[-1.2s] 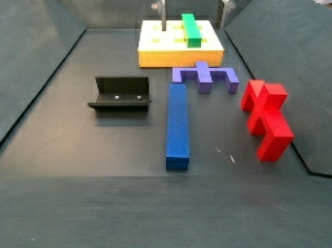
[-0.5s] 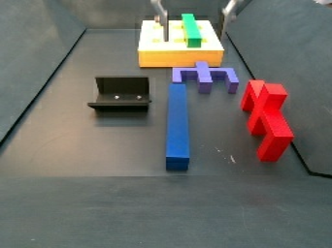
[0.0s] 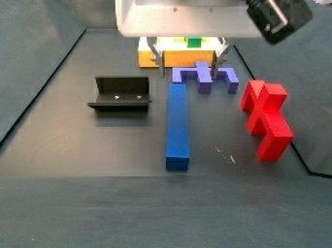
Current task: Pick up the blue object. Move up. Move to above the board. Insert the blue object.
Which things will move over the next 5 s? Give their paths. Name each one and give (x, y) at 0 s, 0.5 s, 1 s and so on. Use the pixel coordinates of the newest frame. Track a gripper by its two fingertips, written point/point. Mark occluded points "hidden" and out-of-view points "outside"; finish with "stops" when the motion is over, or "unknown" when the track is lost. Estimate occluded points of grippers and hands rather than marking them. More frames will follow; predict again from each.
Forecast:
long blue block: (178, 127) (178, 127) (178, 127) (178, 127) (178, 127) (180, 127) (183, 125) (182, 116) (180, 107) (181, 86) (188, 18)
gripper: (163, 74)/(210, 74) (165, 94)/(209, 96) (161, 108)/(204, 110) (160, 114)/(201, 116) (162, 116)/(202, 118) (173, 117)/(192, 118) (173, 117)/(191, 117) (168, 112)/(186, 113) (169, 112)/(187, 113) (168, 83)/(189, 84) outside

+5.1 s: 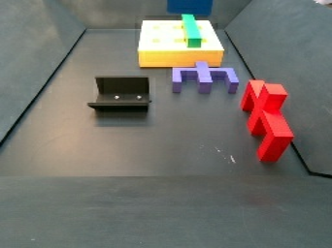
long blue block: (189, 4) hidden hidden hidden hidden hidden (159, 12) (161, 21) (164, 26) (167, 28) (168, 30)
gripper: outside outside outside outside outside outside (149, 5)/(162, 6) (152, 19)/(165, 20) (157, 23)/(169, 23) (160, 24)/(172, 25) (160, 27)/(172, 28)

